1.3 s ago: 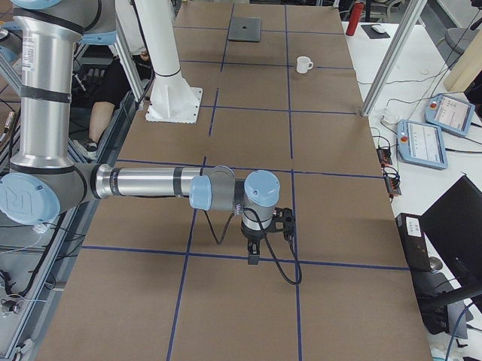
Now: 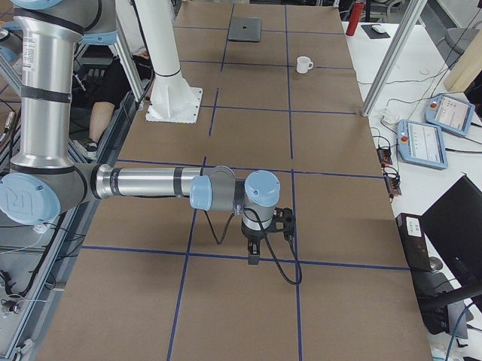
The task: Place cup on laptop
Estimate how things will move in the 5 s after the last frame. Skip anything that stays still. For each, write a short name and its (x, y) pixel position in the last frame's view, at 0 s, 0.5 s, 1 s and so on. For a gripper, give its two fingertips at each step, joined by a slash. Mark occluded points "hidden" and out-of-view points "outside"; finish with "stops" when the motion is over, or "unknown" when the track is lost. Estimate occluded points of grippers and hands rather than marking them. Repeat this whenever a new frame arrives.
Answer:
white mug: (304, 65) (304, 65) (304, 65) (304, 65) (304, 65) (304, 64) (306, 57) (305, 38) (288, 16) (268, 12) (248, 9)
right gripper: outside (299, 29)/(299, 26) (307, 45)/(307, 42) (315, 64)/(315, 60) (311, 70)/(311, 67) (311, 68)/(311, 66) (313, 59)/(313, 58) (312, 41)/(312, 39) (296, 20)/(296, 18) (275, 16)/(275, 15) (254, 13)/(254, 11)

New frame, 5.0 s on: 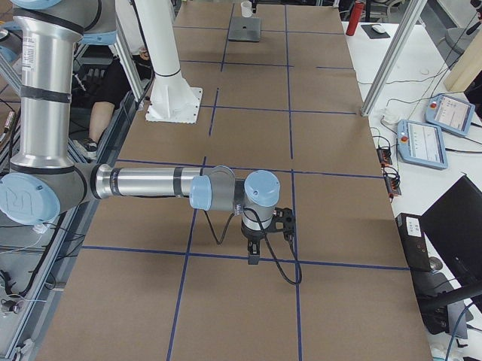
white mug: (247, 9) (246, 14) (245, 17) (245, 20) stops
right gripper: (254, 13)/(254, 11) (252, 17)/(252, 15) (251, 20)/(251, 19) (251, 23)/(251, 21) (252, 25)/(252, 23) outside outside outside outside outside outside

